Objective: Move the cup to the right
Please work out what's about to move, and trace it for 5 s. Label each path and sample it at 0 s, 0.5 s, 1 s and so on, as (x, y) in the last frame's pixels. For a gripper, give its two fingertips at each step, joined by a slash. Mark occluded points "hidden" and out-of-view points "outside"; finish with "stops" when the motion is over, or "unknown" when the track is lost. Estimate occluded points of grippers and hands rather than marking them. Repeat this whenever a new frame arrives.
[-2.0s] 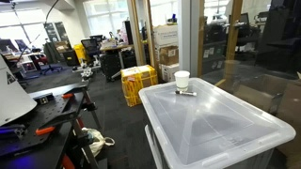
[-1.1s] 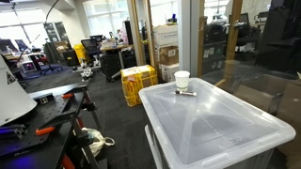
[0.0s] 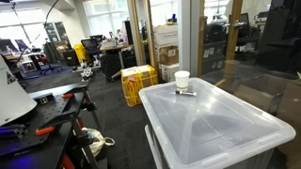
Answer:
gripper: outside outside (161, 3)/(153, 9) (163, 7)/(155, 12) (169, 17)/(161, 20) (179, 37)/(172, 35) (183, 50)/(177, 46) (185, 58)/(180, 53) (188, 64)/(182, 58) (187, 69)/(182, 63) (186, 72)/(181, 66)

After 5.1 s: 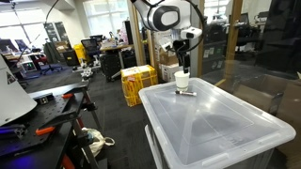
white paper cup: (182, 81) (182, 81) (182, 81) (182, 81) (182, 81) (182, 81) (184, 80) (185, 75) (187, 70) (191, 70) (196, 75)
gripper: (186, 73)/(181, 66) (187, 75)/(182, 69) (187, 78)/(182, 71) (187, 80)/(182, 73) (187, 82)/(182, 75) (187, 82)/(184, 79) (187, 80)/(186, 80) (188, 75)/(188, 75) (189, 69)/(189, 69) (192, 71)/(192, 71) (197, 77)/(197, 76)

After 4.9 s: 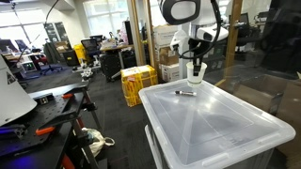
white paper cup: (196, 74) (201, 78) (208, 83) (216, 88) (221, 95) (226, 102) (228, 108) stops
gripper: (196, 76)/(196, 75) (201, 81)/(201, 80) (206, 86)/(206, 86) (212, 90)/(212, 90) (218, 95)/(219, 95) (223, 101)/(224, 101) (222, 110)/(222, 110) (224, 114)/(230, 107) (228, 112)/(237, 98) (221, 102)/(232, 88) (216, 72)/(222, 59)

